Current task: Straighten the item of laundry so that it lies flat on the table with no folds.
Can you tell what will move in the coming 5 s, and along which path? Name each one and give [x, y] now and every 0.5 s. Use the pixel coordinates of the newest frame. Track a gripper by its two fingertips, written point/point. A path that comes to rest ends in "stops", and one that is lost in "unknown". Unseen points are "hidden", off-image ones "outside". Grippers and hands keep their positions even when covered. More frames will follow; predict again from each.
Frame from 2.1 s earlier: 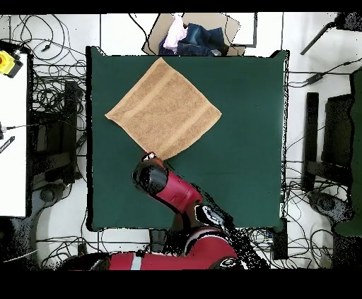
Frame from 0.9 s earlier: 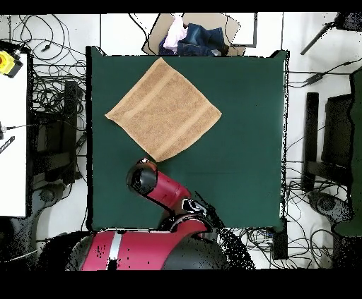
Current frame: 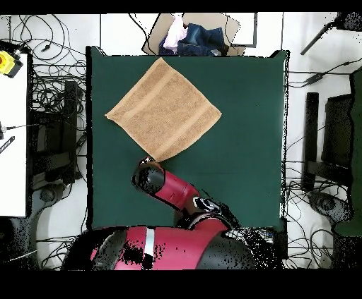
gripper: [149, 164]/[155, 172] [152, 160]/[158, 167] [146, 160]/[153, 167] [149, 157]/[156, 165] [154, 159]/[160, 167] [161, 154]/[167, 162] [177, 149]/[182, 157] [176, 146]/[181, 154] [171, 143]/[177, 150] [164, 138]/[171, 145] [164, 140]/[170, 148]

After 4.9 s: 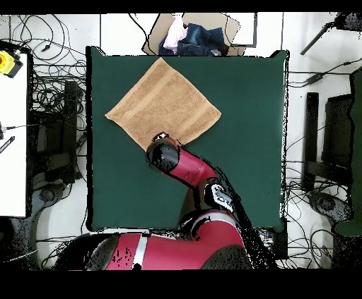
tan towel: [162, 111] [162, 111] [162, 111] [164, 113] [170, 118] [174, 123] stops
gripper: [164, 139]/[170, 147] [168, 146]/[168, 146] [169, 146]/[169, 146] [174, 147]/[174, 147] [184, 151]/[184, 151] [189, 154]/[189, 154] [191, 158]/[197, 166] [197, 160]/[203, 168] [198, 161]/[204, 168] [200, 157]/[206, 165] [205, 145]/[212, 152]

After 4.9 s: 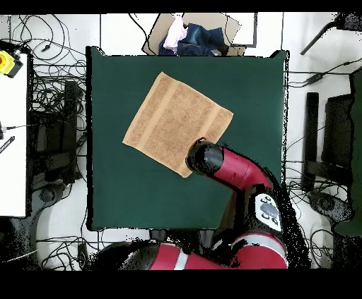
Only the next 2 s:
gripper: [204, 148]/[211, 156] [215, 124]/[222, 132] [223, 94]/[230, 103] [221, 86]/[229, 95] [207, 79]/[216, 87]

